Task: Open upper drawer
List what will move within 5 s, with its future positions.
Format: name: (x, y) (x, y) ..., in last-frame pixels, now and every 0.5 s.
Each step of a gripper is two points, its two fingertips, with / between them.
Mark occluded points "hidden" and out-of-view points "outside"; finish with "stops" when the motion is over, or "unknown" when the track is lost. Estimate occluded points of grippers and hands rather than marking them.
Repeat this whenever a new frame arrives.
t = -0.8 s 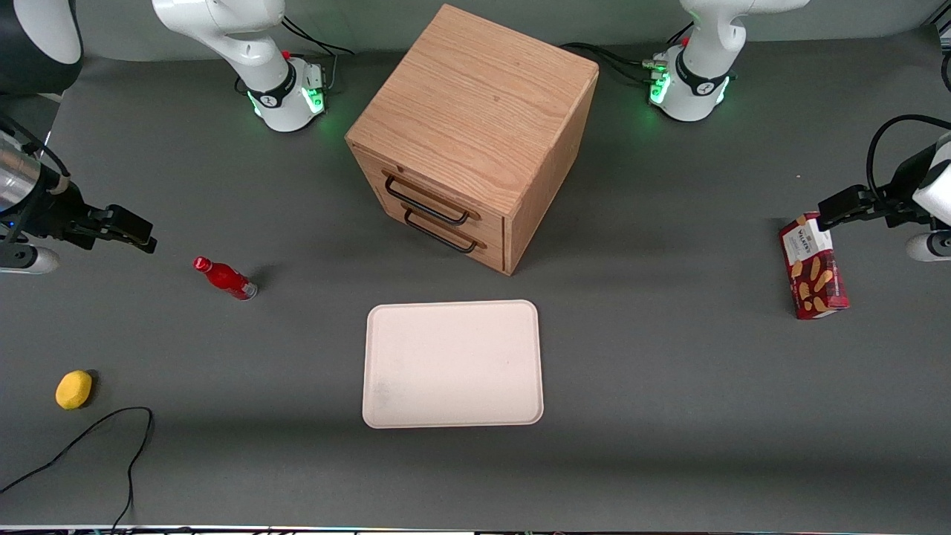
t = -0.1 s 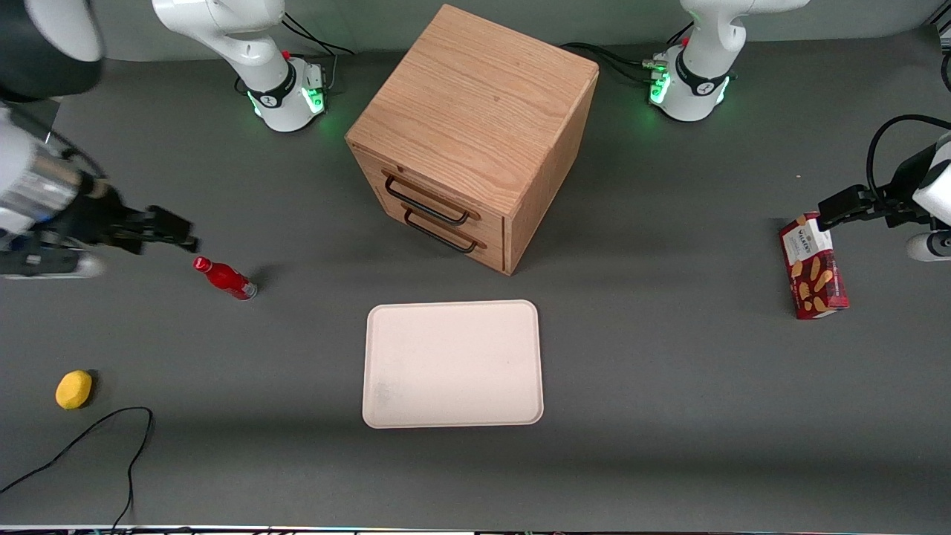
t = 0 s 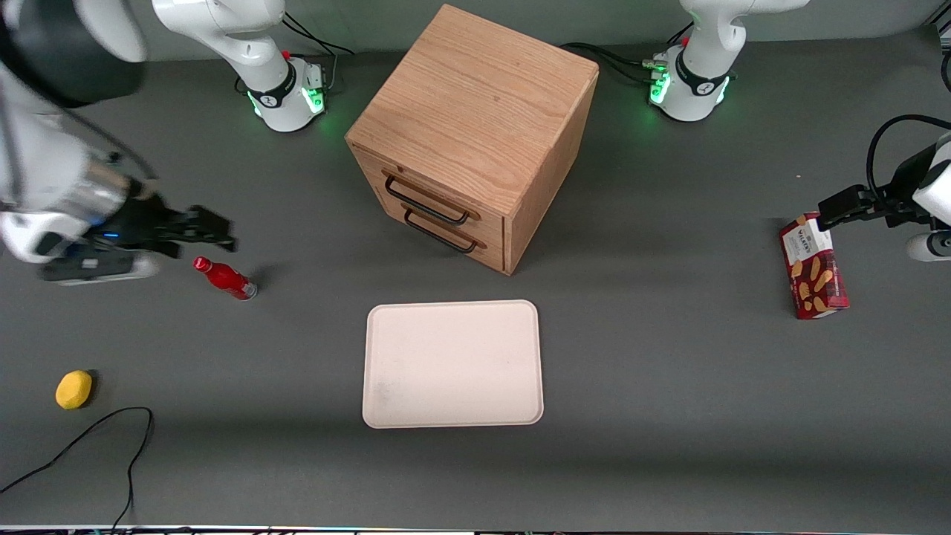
wooden upper drawer with black handle: (462, 153) (462, 153) (462, 153) (462, 153) (462, 153) (446, 177) (421, 215) (410, 231) (404, 240) (400, 245) (397, 249)
gripper: (182, 253)/(234, 247) (346, 217)/(390, 183) (385, 219)/(417, 179) (396, 234)/(424, 196) (397, 243)/(425, 206) (375, 272)/(403, 234) (330, 312)/(361, 275) (314, 335)/(348, 299) (304, 343)/(339, 308) (299, 345)/(336, 310) (298, 349)/(335, 315)

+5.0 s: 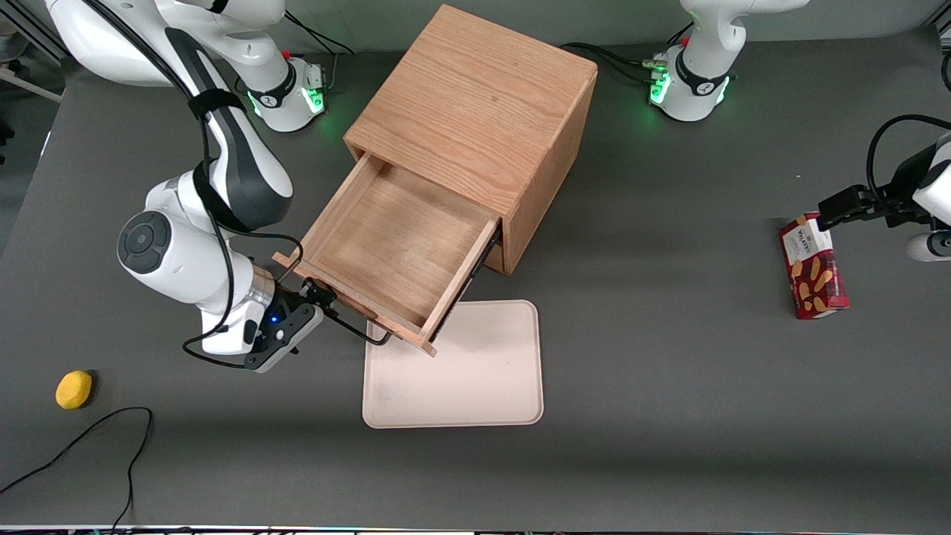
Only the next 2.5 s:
gripper: (297, 349)/(334, 315) (301, 346)/(337, 312) (300, 333)/(334, 298) (253, 325)/(292, 288) (74, 265)/(129, 253) unknown

